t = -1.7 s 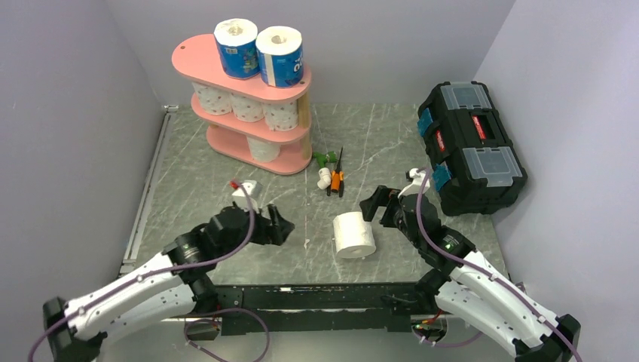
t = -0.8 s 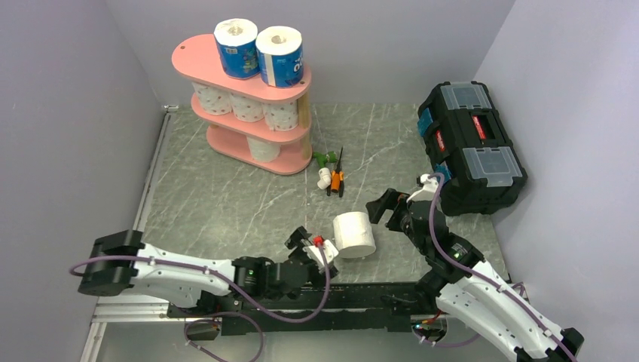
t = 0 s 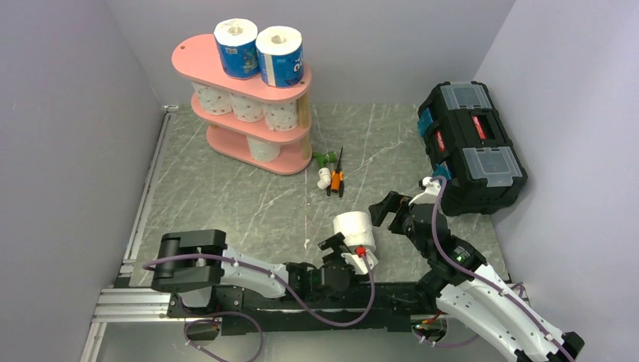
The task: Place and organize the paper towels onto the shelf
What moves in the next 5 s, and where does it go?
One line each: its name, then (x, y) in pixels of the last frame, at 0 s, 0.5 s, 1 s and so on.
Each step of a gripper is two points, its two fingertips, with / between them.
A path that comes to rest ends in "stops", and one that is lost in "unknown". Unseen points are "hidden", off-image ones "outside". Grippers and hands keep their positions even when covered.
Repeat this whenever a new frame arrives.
plain white paper roll: (353, 234) (349, 226) (335, 216) (327, 215) (328, 215) (329, 215) (329, 215) (328, 213) (320, 217) (296, 213) (270, 209)
robot's left gripper: (342, 235)/(360, 260) (340, 227)/(359, 248) (312, 215)/(337, 231) (290, 218)/(317, 230) (290, 227)/(315, 243) (298, 219)/(323, 235) (300, 215)/(324, 229) (308, 215)/(325, 225) (303, 218)/(314, 224) (268, 204)/(281, 206) (249, 216)/(260, 210)

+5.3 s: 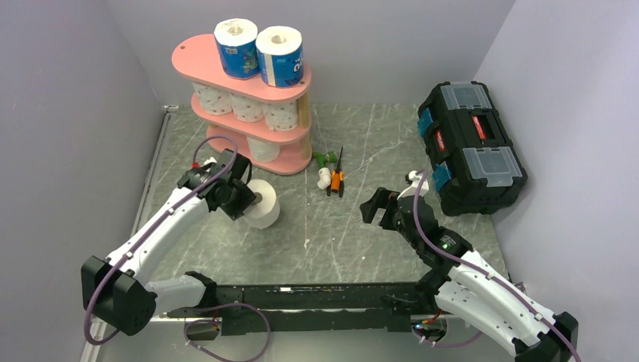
plain white paper roll: (259, 203) (256, 195) (259, 184) (272, 171) (280, 164) (284, 161) stops
robot's left gripper: (243, 212)/(253, 203) (242, 200)/(247, 189) (248, 198)/(251, 186) (263, 183)/(266, 172) (270, 172)/(273, 161) (274, 170)/(277, 159) (275, 169)/(278, 158) (277, 169)/(281, 153) (275, 172)/(281, 153) (249, 183)/(260, 162) (220, 216)/(235, 202)
robot's right gripper: (362, 205)/(388, 210) (361, 206)/(388, 211) (360, 206)/(387, 210) (361, 206)/(388, 210) (361, 206)/(388, 210) (361, 206)/(389, 210) (361, 206)/(389, 210) (361, 206)/(388, 210) (361, 206)/(388, 210) (355, 200)/(382, 203) (331, 182)/(343, 183)

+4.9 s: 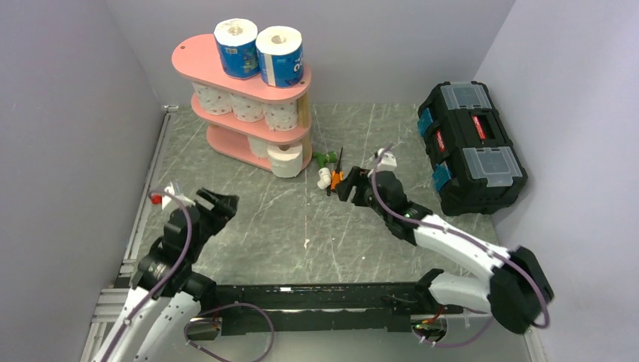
robot's left gripper: (220, 211)/(236, 196) (216, 223)/(229, 212) (216, 229)/(230, 218) (216, 229)/(230, 218) (217, 230)/(231, 219) (217, 230)/(231, 219) (218, 230)/(232, 218) (221, 228)/(235, 216) (222, 228)/(236, 216) stops
robot's right gripper: (336, 185)/(355, 188) (311, 177)/(314, 178) (295, 175)/(297, 175) (289, 169)/(291, 170) (287, 164)/(289, 165) (286, 161)/(287, 162) (291, 167)/(293, 168) (320, 139)/(328, 143) (328, 121)/(333, 126) (307, 131)/(312, 136) (300, 136)/(306, 141)

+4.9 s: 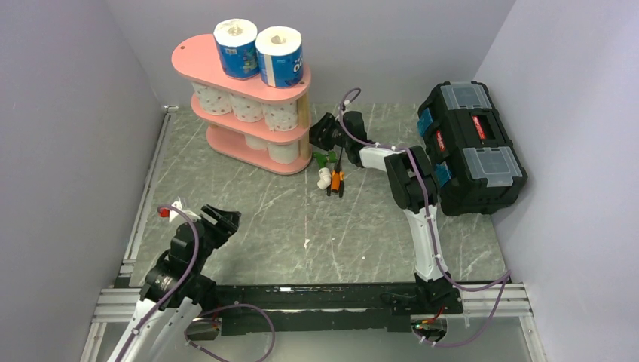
plain white paper roll: (284, 147) (283, 147) (269, 158) (258, 164) (249, 169) (249, 169) (249, 169) (249, 169) (250, 169) stops
pink three-tier shelf: (250, 106) (249, 107) (242, 112) (237, 116) (232, 120) stops
blue wrapped paper roll: (238, 48) (237, 49) (227, 54) (220, 58) (213, 62) stops
blue wrapped paper roll: (281, 57) (279, 58) (266, 68) (254, 77) (242, 84) stops
dotted white paper roll: (248, 104) (247, 105) (238, 109) (232, 113) (227, 117) stops
dotted white paper roll: (281, 112) (280, 113) (268, 122) (258, 130) (248, 136) stops
robot's left gripper: (224, 224)/(238, 212) (223, 223)/(237, 212) (223, 227)/(237, 215) (224, 227)/(237, 215) (223, 228)/(235, 216) (225, 212)/(225, 212) (222, 188)/(222, 188) (224, 182)/(224, 182) (225, 171)/(225, 171) (233, 171)/(233, 171) (239, 172)/(239, 172)
robot's right gripper: (300, 136)/(306, 141) (298, 137)/(304, 142) (285, 152)/(292, 157) (275, 162)/(282, 167) (265, 171)/(272, 175) (286, 166)/(290, 168) (282, 143)/(282, 143) (270, 148)/(271, 148) (263, 153)/(263, 153) (265, 158)/(266, 158) (272, 164)/(273, 165)

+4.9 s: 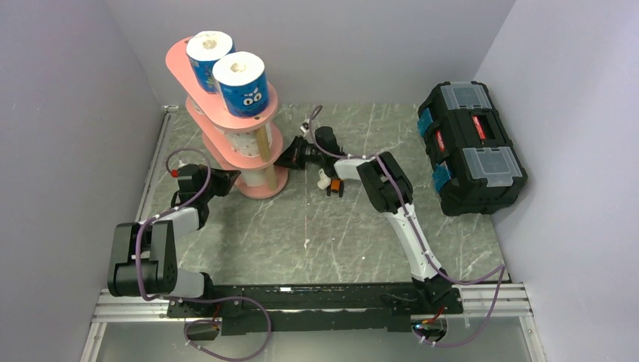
robot's left gripper: (239, 171)/(239, 171) (240, 174)/(240, 174) (219, 167)/(219, 167) (218, 155)/(218, 154) (216, 150)/(216, 149) (215, 146)/(215, 144) (216, 146)/(216, 144) (221, 143)/(221, 141) (223, 144)/(223, 142) (224, 144)/(224, 142) (228, 150)/(228, 148)
robot's right gripper: (272, 164)/(272, 164) (275, 166)/(275, 166) (284, 127)/(284, 127) (282, 128)/(283, 129) (279, 120)/(280, 121) (267, 120)/(268, 122) (261, 125)/(263, 127) (258, 130)/(260, 132) (256, 135)/(258, 137) (258, 146)/(260, 148) (254, 148)/(256, 150)

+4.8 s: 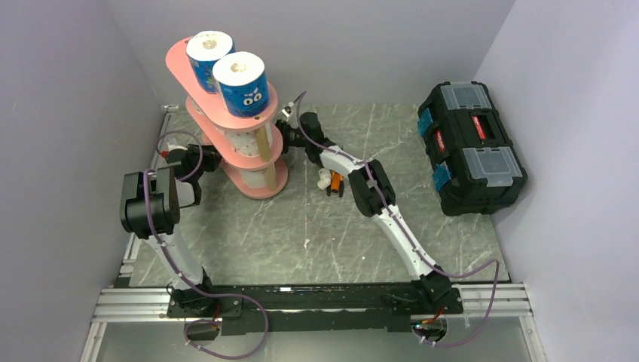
robot's left gripper: (226, 146)/(226, 144) (227, 150)/(227, 148) (224, 151)/(224, 149) (222, 160)/(222, 158) (225, 181)/(225, 181) (236, 188)/(236, 187) (245, 185)/(245, 185) (248, 181)/(248, 180) (249, 180)/(249, 180) (239, 174)/(239, 172) (210, 202)/(220, 186)
robot's right gripper: (255, 148)/(257, 150) (256, 149)/(257, 151) (261, 149)/(263, 151) (275, 134)/(277, 136) (279, 143)/(282, 146) (271, 163)/(274, 165) (272, 162)/(274, 164) (271, 157)/(274, 159) (270, 156)/(273, 158) (284, 155)/(287, 158) (304, 144)/(309, 149)

